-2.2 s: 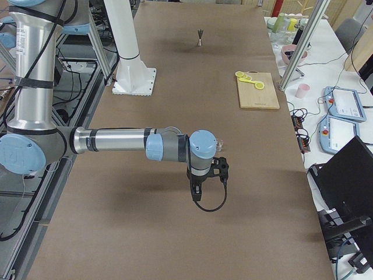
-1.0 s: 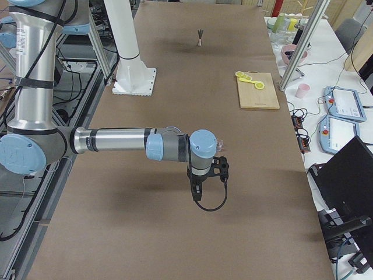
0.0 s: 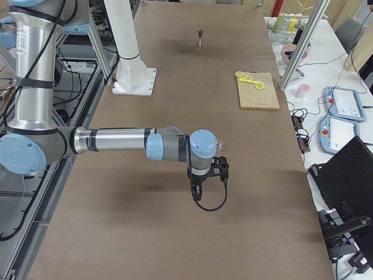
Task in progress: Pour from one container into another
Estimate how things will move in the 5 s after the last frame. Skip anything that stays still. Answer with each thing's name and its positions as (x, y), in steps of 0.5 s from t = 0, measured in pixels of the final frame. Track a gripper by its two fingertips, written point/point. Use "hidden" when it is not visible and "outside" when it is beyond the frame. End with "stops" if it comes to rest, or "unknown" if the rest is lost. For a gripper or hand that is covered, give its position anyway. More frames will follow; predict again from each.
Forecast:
robot's left gripper: outside outside outside outside outside outside outside/(218, 2) (214, 2)/(214, 6) (211, 1)/(210, 6) (209, 3)/(208, 8) (208, 7)/(206, 13)
robot's right gripper: (195, 176)/(196, 197) (195, 176)/(196, 197) (195, 173)/(197, 193) (196, 172)/(197, 192) (197, 169)/(199, 189) (199, 164)/(203, 184) (203, 161)/(207, 179) (202, 159)/(208, 176) (203, 155)/(210, 172) (203, 154)/(215, 168) (205, 151)/(219, 162)

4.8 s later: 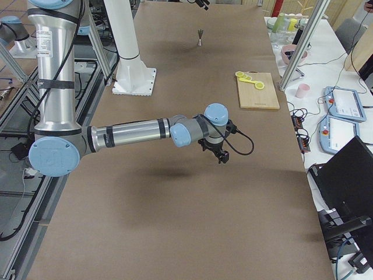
robot's left gripper: (208, 5)/(207, 10) (206, 13)/(204, 18) (203, 20)/(201, 26) (203, 26)/(202, 32) (204, 30)/(202, 36) (204, 34)/(202, 40) (203, 36)/(202, 41) stops
robot's right gripper: (205, 150)/(220, 162) (208, 148)/(220, 162) (210, 147)/(218, 162) (207, 142)/(215, 156) (205, 139)/(213, 152) (207, 138)/(216, 151) (210, 141)/(219, 153) (214, 138)/(222, 150) (212, 141)/(220, 153) (212, 140)/(221, 152) (211, 137)/(220, 149)

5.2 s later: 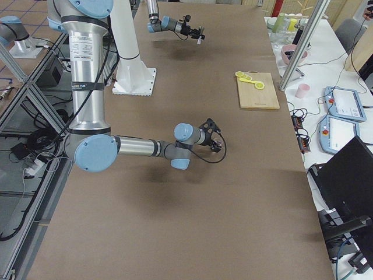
steel jigger: (200, 36) (198, 40) (196, 43) (196, 44) (196, 46) (200, 52) (205, 60) (208, 67) (207, 69) (206, 71) (205, 73)
small clear glass cup: (216, 144) (217, 144) (218, 143) (218, 143) (218, 142) (221, 126) (220, 112) (217, 104) (212, 95) (206, 85) (203, 79)
robot's left gripper: (204, 38)/(204, 39) (202, 44)/(201, 45) (200, 46)/(199, 48) (201, 48)/(199, 49) (199, 52)/(197, 53) (202, 60)/(199, 60) (207, 67)/(205, 67) (209, 77)/(206, 78) (204, 80)/(201, 80) stops
robot's right gripper: (211, 136)/(220, 148) (213, 137)/(222, 148) (214, 139)/(222, 147) (216, 140)/(221, 146) (217, 140)/(222, 146) (219, 127)/(224, 133) (220, 109)/(225, 114) (216, 101)/(222, 105) (211, 89)/(218, 94) (204, 79)/(211, 83) (200, 77)/(207, 80)

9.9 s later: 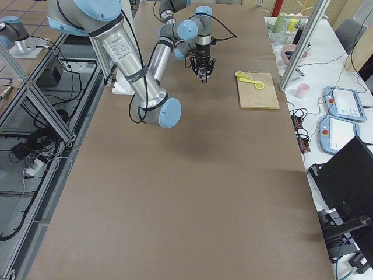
steel jigger: (205, 74) (205, 74) (205, 74) (205, 74) (204, 73) (204, 73) hidden hidden hidden (198, 44) (201, 38)
small clear glass cup: (202, 73) (202, 73) (202, 73) (202, 72) (204, 72) (206, 73) (209, 79) (212, 86) (218, 97) (225, 111) (228, 120)
robot's left gripper: (206, 84)/(203, 84) (205, 84)/(202, 84) (206, 84)/(202, 84) (205, 84)/(202, 84) (205, 84)/(202, 84) (205, 82)/(202, 83) (203, 78)/(200, 78) (201, 71)/(198, 72) (200, 62)/(198, 62) (198, 53)/(195, 54) (198, 44)/(196, 44)
robot's right gripper: (198, 76)/(206, 77) (198, 76)/(206, 77) (198, 75)/(206, 77) (199, 75)/(206, 76) (200, 74)/(208, 74) (203, 74)/(211, 75) (204, 81)/(212, 82) (209, 86)/(217, 88) (214, 95)/(221, 99) (225, 109)/(231, 113) (228, 120)/(233, 125)

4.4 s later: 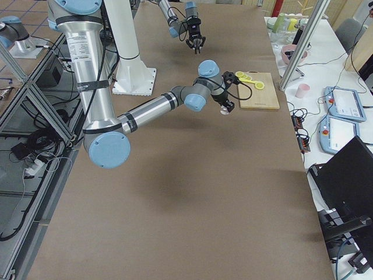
steel jigger: (197, 45) (201, 39) (205, 32) (207, 27) (206, 27) (205, 27) (204, 28) (203, 28) stops
small clear glass cup: (225, 109) (228, 118) (230, 128) (231, 135) (226, 135) (220, 136) (216, 136) (214, 136) stops
robot's left gripper: (198, 54)/(196, 55) (198, 45)/(195, 46) (205, 37)/(203, 38) (212, 30)/(211, 32) (214, 28)/(213, 29) (212, 30)/(211, 31) (208, 30)/(207, 31) (207, 31)/(206, 32) stops
robot's right gripper: (223, 107)/(230, 111) (227, 118)/(232, 123) (231, 131)/(236, 137) (230, 133)/(234, 140) (225, 131)/(228, 138) (220, 134)/(224, 140) (217, 134)/(221, 140) (214, 134)/(218, 140) (213, 133)/(217, 139) (212, 133)/(216, 139) (209, 129)/(216, 141)

